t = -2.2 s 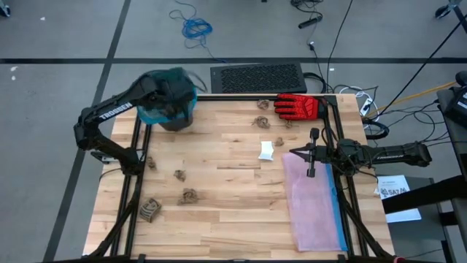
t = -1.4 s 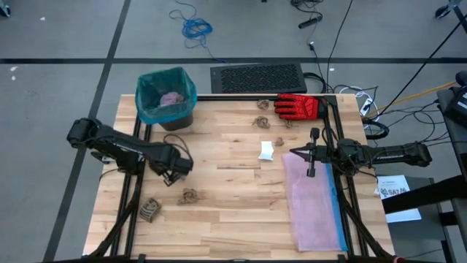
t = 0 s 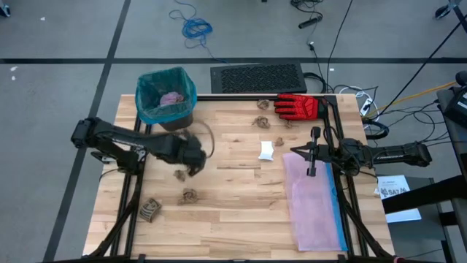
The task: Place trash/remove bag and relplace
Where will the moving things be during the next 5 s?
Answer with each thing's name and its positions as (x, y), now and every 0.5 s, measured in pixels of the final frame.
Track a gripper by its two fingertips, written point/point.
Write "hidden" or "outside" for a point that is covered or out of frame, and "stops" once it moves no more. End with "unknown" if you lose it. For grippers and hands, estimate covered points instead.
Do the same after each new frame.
trash bin with teal liner: (167, 99) (167, 99) (167, 99) (166, 104) (177, 114) (189, 117) stops
crumpled brown paper: (261, 122) (261, 122) (261, 122) (261, 122) (261, 122) (261, 122) (261, 122) (261, 122) (260, 124) (232, 113) (212, 110)
robot's left gripper: (190, 150)/(190, 150) (187, 94)/(187, 94) (172, 90)/(172, 90) (188, 101)/(188, 101) (202, 109)/(202, 109) (215, 114)/(215, 114) (210, 105)/(212, 109) (206, 96)/(209, 102) (199, 90)/(199, 90) (191, 83)/(191, 83) (192, 83)/(192, 83)
robot's right gripper: (290, 149)/(290, 149) (290, 149)/(290, 149) (297, 144)/(297, 144) (297, 141)/(297, 141) (288, 130)/(288, 130) (277, 121)/(277, 121) (264, 124)/(266, 118) (262, 126)/(265, 119) (260, 123)/(260, 123) (232, 111)/(232, 111) (211, 109)/(211, 106)

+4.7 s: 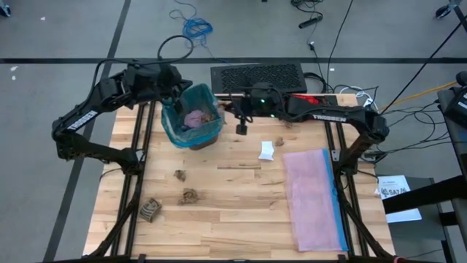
trash bin with teal liner: (193, 117) (193, 117) (193, 117) (193, 117) (193, 117) (193, 117) (196, 120) (200, 123) stops
small brown paper wad: (207, 118) (207, 118) (207, 118) (207, 118) (207, 118) (207, 118) (210, 122) (214, 127) (217, 131) stops
crumpled brown paper: (220, 109) (207, 110) hidden hidden hidden hidden hidden hidden hidden hidden hidden
robot's left gripper: (192, 83)/(192, 83) (191, 84)/(191, 84) (191, 85)/(191, 85) (190, 84)/(190, 84) (193, 85)/(193, 85) (187, 85)/(187, 85) (202, 97)/(202, 97) (219, 107)/(219, 107) (211, 93)/(211, 93) (202, 91)/(202, 91) (197, 92)/(197, 92)
robot's right gripper: (221, 107)/(221, 107) (209, 109)/(211, 99) (238, 109)/(239, 97) (259, 103)/(260, 98) (261, 108)/(264, 99) (262, 108)/(262, 107) (252, 112)/(252, 112) (253, 107)/(253, 107) (235, 113)/(235, 113) (216, 125)/(216, 115) (262, 123)/(262, 115)

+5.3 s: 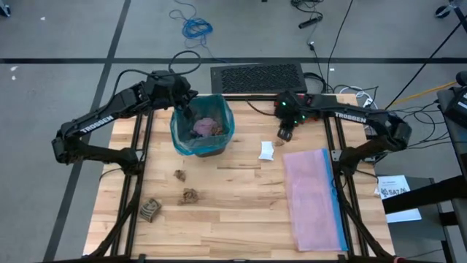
white paper slip: (266, 150) (266, 150) (266, 150) (266, 150) (266, 150) (266, 150) (266, 150) (266, 150) hidden hidden (253, 145)
robot's right gripper: (281, 127)/(283, 123) (286, 127)/(290, 121) (288, 129)/(292, 124) (284, 134)/(284, 134) (256, 125)/(256, 125) (228, 114)/(228, 114) (215, 119)/(215, 109) (243, 149)/(241, 135) (263, 165)/(263, 153) (265, 161)/(265, 161) (248, 147)/(248, 147)

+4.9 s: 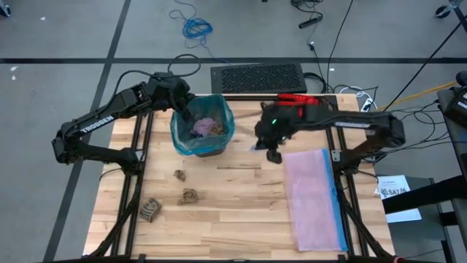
white paper slip: (257, 146) (239, 138) (222, 130) (211, 126) stops
small brown paper scrap: (282, 140) (282, 140) (282, 140) hidden hidden hidden hidden hidden hidden (238, 133) (225, 123)
robot's right gripper: (254, 149)/(254, 149) (225, 124)/(225, 124) (213, 116)/(214, 110) (256, 136)/(257, 133) (279, 145)/(281, 141) (279, 146)/(280, 144) (280, 139)/(281, 137) (281, 146)/(286, 138) (275, 145)/(275, 145) (245, 136)/(245, 136) (218, 119)/(219, 116)

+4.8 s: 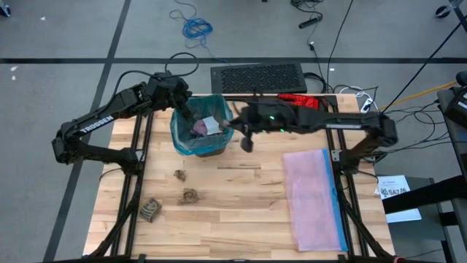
small brown paper scrap: (225, 123) hidden hidden (193, 134) (193, 134) (193, 134) (193, 134) (193, 134) (193, 134) (195, 134) (200, 133)
robot's left gripper: (191, 93)/(191, 93) (189, 97)/(189, 97) (191, 122)/(191, 122) (188, 165)/(188, 165) (192, 194)/(192, 194) (192, 196)/(194, 201) (190, 197)/(192, 202) (197, 182)/(197, 182) (197, 118)/(197, 118) (204, 111)/(206, 116) (227, 114)/(228, 118)
robot's right gripper: (226, 123)/(226, 123) (213, 121)/(215, 111) (251, 125)/(251, 125) (261, 133)/(261, 133) (259, 140)/(259, 140) (258, 145)/(258, 145) (258, 146)/(258, 146) (258, 146)/(258, 146) (258, 145)/(258, 145) (258, 143)/(258, 143) (261, 140)/(261, 140)

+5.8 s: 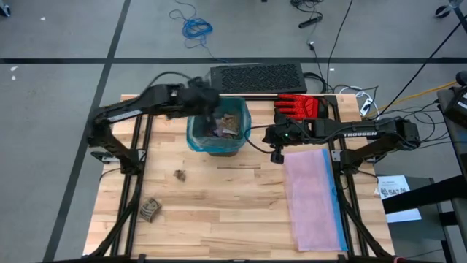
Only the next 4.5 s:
small brown paper wad: (180, 175) (180, 175) hidden hidden hidden hidden hidden hidden hidden (207, 113)
robot's left gripper: (215, 105)/(215, 105) (180, 135)/(180, 135) (182, 174)/(182, 174) (173, 175)/(175, 181) (178, 175)/(179, 177) (184, 178)/(184, 178) (184, 167)/(185, 174) (182, 172)/(183, 178) (194, 174)/(194, 175) (206, 113)/(206, 114)

